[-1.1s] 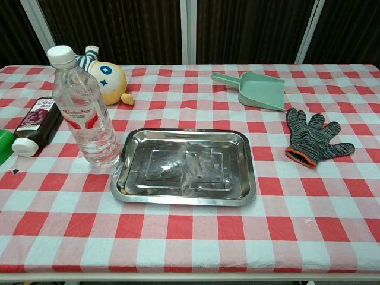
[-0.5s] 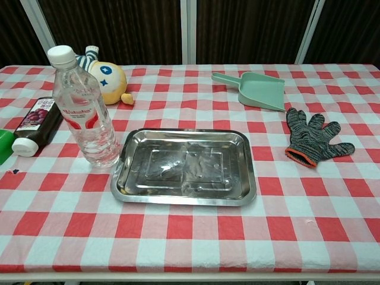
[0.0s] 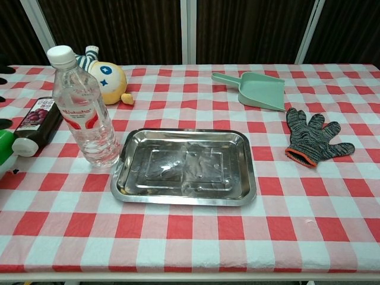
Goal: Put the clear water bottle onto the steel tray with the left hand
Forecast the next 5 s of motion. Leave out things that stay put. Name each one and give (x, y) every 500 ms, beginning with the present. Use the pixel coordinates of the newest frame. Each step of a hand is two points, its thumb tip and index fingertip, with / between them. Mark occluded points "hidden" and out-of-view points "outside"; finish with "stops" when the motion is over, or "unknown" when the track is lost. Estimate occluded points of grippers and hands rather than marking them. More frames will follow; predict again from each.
clear water bottle with white cap: (84, 110) (84, 110) (84, 111) (83, 101) (86, 53) (79, 53) (77, 47) (92, 53) (105, 52) (101, 55) (121, 73)
left robot hand: (11, 123)/(15, 71) (79, 117)/(78, 58) (92, 123)/(95, 69) (98, 99)/(91, 66) (102, 45)/(92, 12) (97, 44)/(88, 10) (94, 36)/(86, 3) (108, 43)/(99, 9) (122, 41)/(114, 7) (117, 45)/(108, 10) (139, 69)/(130, 34)

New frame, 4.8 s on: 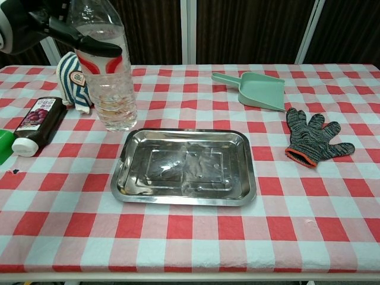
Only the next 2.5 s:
clear water bottle with white cap: (105, 60) (146, 93) (150, 118) (153, 120) (151, 121) (150, 121)
left robot hand: (122, 51)/(113, 16) (165, 96)/(156, 61) (168, 120)/(164, 88) (166, 111)/(168, 54) outside outside

